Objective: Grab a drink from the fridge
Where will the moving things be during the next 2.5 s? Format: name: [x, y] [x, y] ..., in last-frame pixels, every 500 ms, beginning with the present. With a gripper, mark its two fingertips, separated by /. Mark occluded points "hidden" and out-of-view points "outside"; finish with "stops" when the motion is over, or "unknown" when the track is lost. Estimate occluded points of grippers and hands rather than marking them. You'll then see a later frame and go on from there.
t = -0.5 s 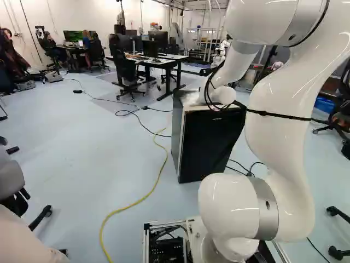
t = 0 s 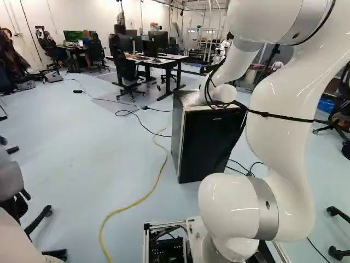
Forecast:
robot's right gripper: [201, 86]/[208, 86] [200, 87]/[207, 87] [196, 90]/[204, 90] [192, 97]/[200, 97] [189, 106]/[198, 106] [188, 113]/[197, 113]

